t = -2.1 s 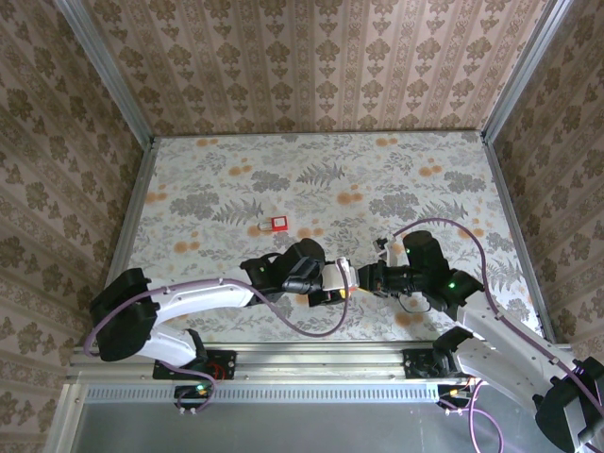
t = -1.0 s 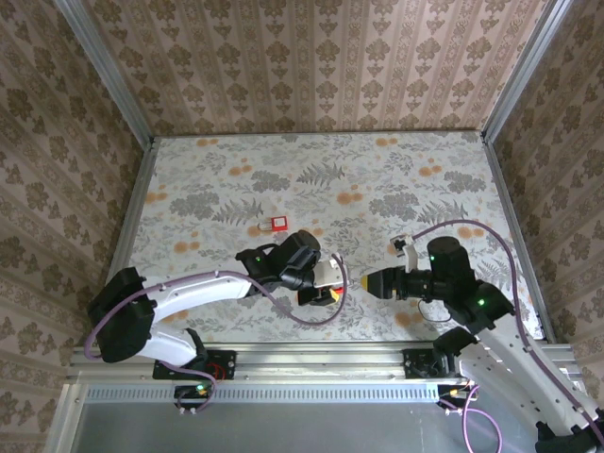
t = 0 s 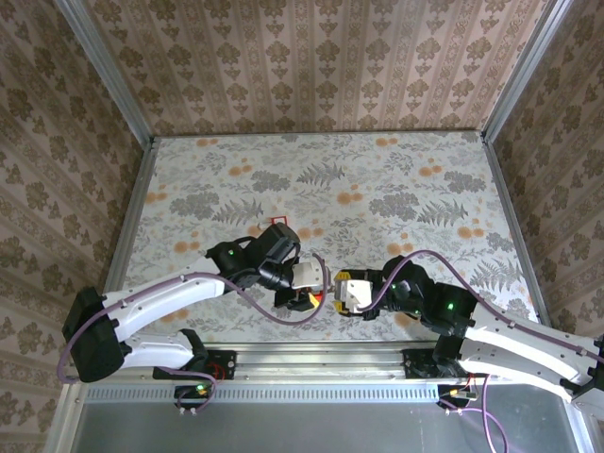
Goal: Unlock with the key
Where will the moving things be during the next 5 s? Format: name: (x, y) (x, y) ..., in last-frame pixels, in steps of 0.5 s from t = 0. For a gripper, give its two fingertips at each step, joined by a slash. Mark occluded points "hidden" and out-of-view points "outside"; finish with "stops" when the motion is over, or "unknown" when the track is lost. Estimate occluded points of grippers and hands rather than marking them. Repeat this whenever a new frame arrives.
red padlock: (315, 292) (316, 293) (316, 294) (316, 297) (314, 297) (316, 298) (324, 302) (324, 302) (324, 301) (323, 299) (322, 296)
small silver key: (334, 289) (335, 291) (335, 293) (334, 294) (332, 295) (335, 297) (343, 300) stops
robot's left gripper: (315, 289)/(315, 302) (316, 291)/(316, 304) (316, 293)/(316, 306) (317, 289)/(317, 304) (315, 285)/(316, 300) (316, 291)/(316, 305) (325, 296)/(324, 311) (326, 296)/(325, 311) (327, 290)/(326, 315) (299, 274)/(310, 311) (302, 271)/(309, 291)
robot's right gripper: (334, 300)/(336, 280) (333, 297)/(333, 285) (331, 294)/(331, 294) (331, 298)/(332, 294) (340, 305)/(346, 276) (330, 312)/(338, 272) (326, 310)/(333, 275) (327, 309)/(329, 288) (329, 307)/(330, 293) (330, 302)/(332, 288) (330, 302)/(332, 288)

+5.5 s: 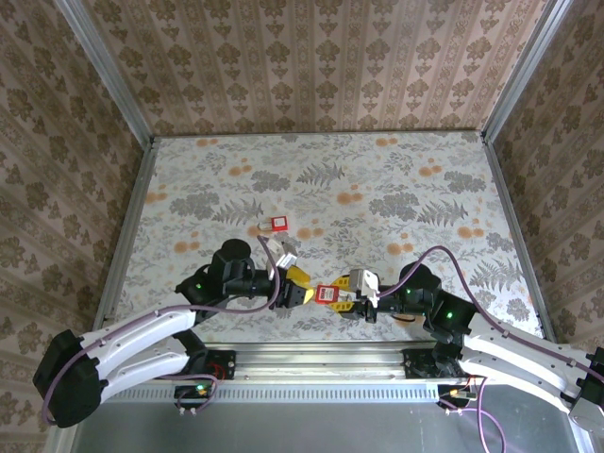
red padlock: (322, 293) (323, 294) (322, 296) (321, 296) (322, 292) (321, 281) (321, 269) (328, 252) (335, 244) (337, 252) (338, 258)
small silver key: (345, 295) (345, 296) (346, 298) (347, 298) (347, 293) (343, 279) (339, 266) hidden hidden hidden hidden
robot's left gripper: (309, 280)/(313, 291) (309, 285)/(312, 292) (308, 291)/(309, 294) (301, 288)/(301, 288) (287, 277)/(296, 285) (278, 261)/(294, 272) (275, 251)/(293, 264) stops
robot's right gripper: (330, 302)/(332, 288) (330, 303)/(332, 289) (331, 303)/(333, 289) (332, 303)/(334, 290) (332, 302)/(335, 288) (331, 291)/(335, 279) (326, 273)/(334, 264) (330, 252)/(339, 245) (338, 247)/(348, 242) (336, 255)/(347, 252) (336, 261)/(350, 258)

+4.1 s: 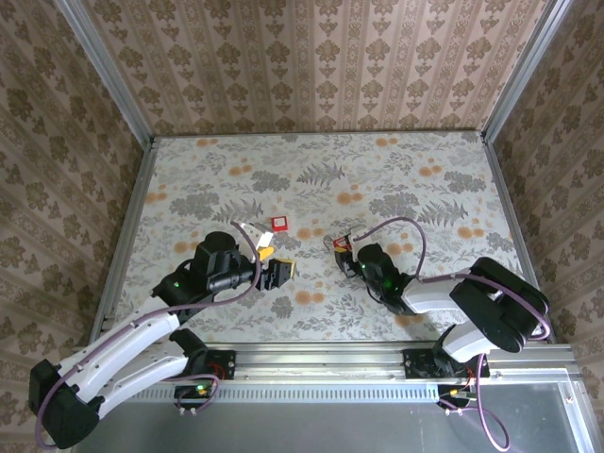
red padlock: (337, 243) (338, 254) (338, 259) stops
small silver key: hidden (375, 281) (375, 281) (375, 281) (375, 281) (373, 281) (369, 275) (357, 250) (354, 254) (351, 257) (350, 260)
robot's left gripper: (273, 250)/(292, 263) (273, 249)/(292, 262) (271, 248)/(290, 262) (269, 247)/(289, 260) (272, 248)/(292, 260) (271, 247)/(291, 260) (278, 246)/(297, 259) (320, 254)/(335, 267) (338, 259)/(347, 267) (345, 262)/(348, 265) (345, 260)/(345, 260)
robot's right gripper: (339, 248)/(349, 244) (336, 256)/(347, 253) (333, 261)/(351, 258) (348, 250)/(376, 248) (377, 271)/(395, 276) (377, 279)/(386, 282) (379, 275)/(380, 275) (369, 250)/(369, 250) (361, 258)/(361, 258) stops

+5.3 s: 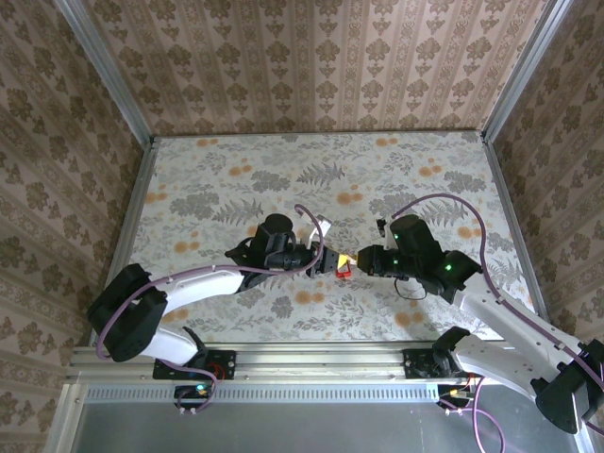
red padlock: hidden (275, 225) (275, 225) (275, 225) (275, 225) (275, 225) (275, 225) (275, 225) (277, 227) (286, 235) hidden
small silver key: (350, 260) (346, 257) (343, 248) (343, 244) (346, 252) (349, 256) (352, 258) (353, 259) (353, 260) (352, 265) (346, 271)
robot's left gripper: (345, 259)/(345, 259) (342, 258)/(342, 258) (339, 248)/(339, 248) (337, 247)/(337, 247) (317, 234)/(327, 240) (276, 214)/(294, 237) (265, 216)/(271, 240) (275, 216)/(278, 238) (276, 221)/(277, 231) (293, 239)/(292, 250) (318, 253)/(316, 265)
robot's right gripper: (357, 259)/(360, 260) (349, 253)/(365, 255) (344, 247)/(348, 248) (345, 248)/(346, 248) (349, 254)/(349, 254) (359, 258)/(359, 258) (358, 261)/(359, 261) (359, 262)/(359, 262) (359, 262)/(359, 263) (361, 266)/(361, 267) (349, 276)/(350, 276)

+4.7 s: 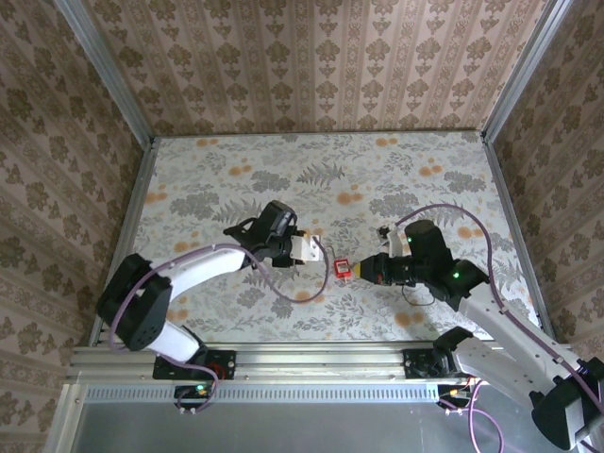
small silver key: (349, 268) (343, 273) (345, 273) (343, 274) (341, 275) (339, 275) (339, 275) (341, 273) (345, 270) stops
robot's left gripper: (305, 243)/(304, 255) (320, 258)/(318, 271) (323, 266)/(320, 278) (322, 265)/(320, 277) (320, 266)/(318, 278) (319, 267)/(317, 279) (318, 268)/(316, 280) (319, 263)/(318, 275) (322, 255)/(321, 267) stops
robot's right gripper: (356, 270)/(356, 270) (351, 275)/(351, 275) (352, 276)/(352, 276) (350, 275)/(351, 275) (346, 277)/(347, 277) (344, 278)/(344, 278) (344, 280)/(344, 280) (344, 277)/(344, 277) (339, 280)/(340, 281) (356, 270)/(356, 270) (350, 270)/(350, 270)

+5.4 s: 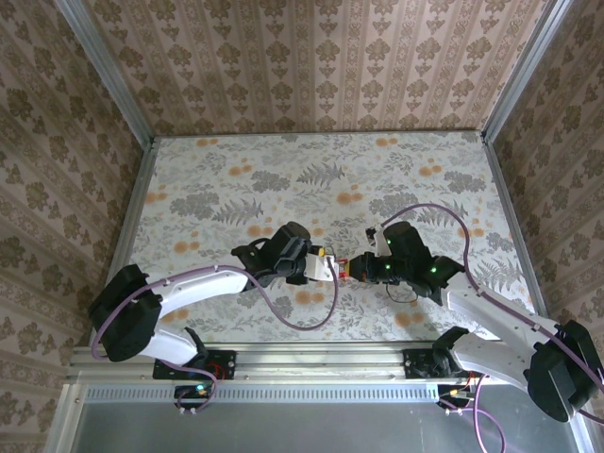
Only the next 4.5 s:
robot's left gripper: (321, 256)/(320, 268) (320, 258)/(319, 270) (315, 260)/(314, 272) (314, 260)/(314, 272) (315, 267)/(315, 279) (319, 264)/(320, 276) (317, 263)/(318, 275) (323, 252)/(324, 264) (327, 257)/(328, 269) (322, 256)/(322, 269)
robot's right gripper: (347, 269)/(347, 269) (345, 271)/(345, 271) (339, 273)/(339, 273) (339, 272)/(339, 273) (340, 277)/(340, 277) (335, 275)/(335, 275) (333, 274)/(334, 274) (340, 261)/(340, 261) (352, 260)/(361, 272) (351, 274)/(366, 265)

